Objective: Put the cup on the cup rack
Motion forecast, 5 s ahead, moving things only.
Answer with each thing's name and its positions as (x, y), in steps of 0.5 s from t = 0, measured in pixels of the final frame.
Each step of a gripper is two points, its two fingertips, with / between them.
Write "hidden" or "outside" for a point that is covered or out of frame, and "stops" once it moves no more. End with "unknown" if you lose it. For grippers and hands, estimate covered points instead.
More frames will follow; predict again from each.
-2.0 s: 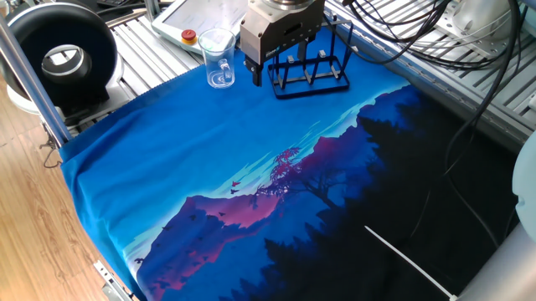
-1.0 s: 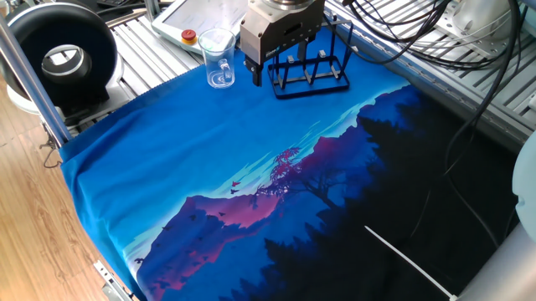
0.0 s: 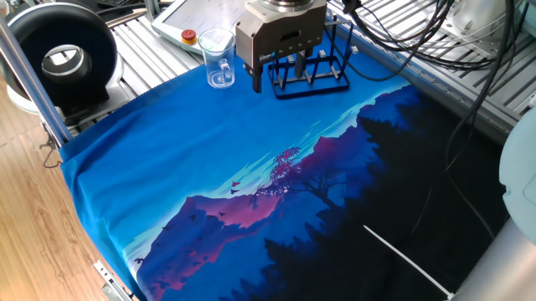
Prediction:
robot gripper: (258, 92)/(298, 77) (265, 89)/(295, 77) (275, 84)/(286, 79) (277, 80)/(282, 79) (277, 79)/(282, 78) (273, 77)/(278, 75) (266, 70)/(271, 68) (248, 52)/(253, 50) (237, 41)/(242, 38) (249, 43)/(254, 41) (249, 41)/(254, 38)

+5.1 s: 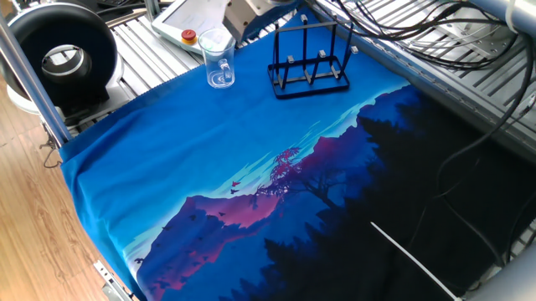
robot gripper: (250, 40)/(255, 38) (243, 34)/(248, 32) (240, 36)/(245, 33) (242, 51)/(247, 49) (239, 66)/(244, 64) (237, 70)/(242, 68) (236, 68)/(241, 65) (228, 70)/(243, 62) (214, 71)/(238, 58) (220, 69)/(229, 64) (224, 71)/(229, 68)

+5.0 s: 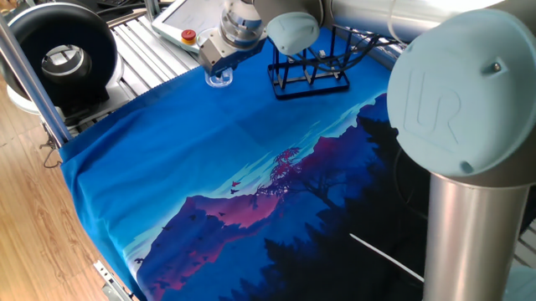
clear glass cup with handle: (217, 58) (219, 57) (220, 58) (226, 63) (235, 72) (246, 81) (251, 85) (252, 86) (250, 85) (250, 85) (246, 84)
robot gripper: (224, 71)/(229, 68) (226, 73)/(231, 70) (228, 74)/(233, 71) (233, 78)/(238, 75) (243, 85)/(248, 82) (255, 94)/(260, 90) (258, 97)/(263, 93) (257, 91)/(262, 87) (255, 87)/(260, 84) (254, 87)/(259, 83) (251, 85)/(256, 82)

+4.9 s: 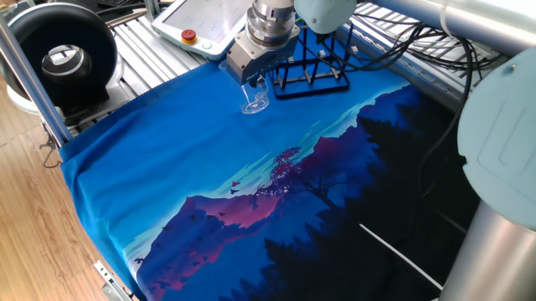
clear glass cup with handle: (247, 84) (242, 81) (237, 75) (235, 72) (243, 78) (255, 90) (260, 93) stops
robot gripper: (252, 86)/(257, 83) (247, 83)/(252, 79) (243, 79)/(248, 75) (242, 76)/(247, 73) (249, 79)/(254, 76) (260, 90)/(265, 87) (269, 102)/(274, 99) (270, 105)/(275, 102) (267, 108)/(280, 97) (265, 113)/(287, 92) (268, 117)/(292, 94)

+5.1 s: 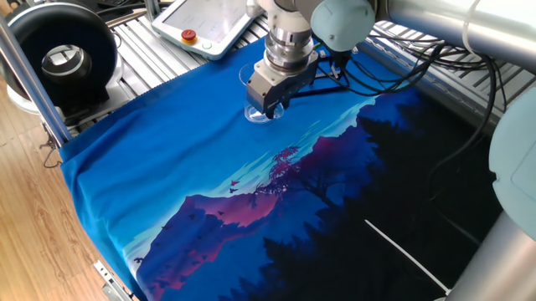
robot gripper: (269, 118)/(292, 95) (264, 115)/(287, 92) (256, 109)/(279, 87) (252, 106)/(275, 84) (253, 106)/(277, 83) (257, 106)/(279, 83) (268, 107)/(290, 83) (283, 109)/(304, 84) (287, 109)/(308, 84) stops

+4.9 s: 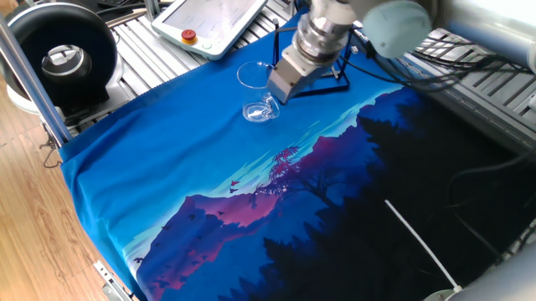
robot gripper: (282, 103)/(304, 78) (298, 113)/(319, 88) (301, 119)/(322, 94) (302, 126)/(323, 101) (304, 131)/(325, 106) (310, 135)/(332, 110) (317, 140)/(343, 115) (320, 140)/(345, 116) (315, 138)/(339, 114) (306, 138)/(329, 112) (295, 137)/(314, 111)

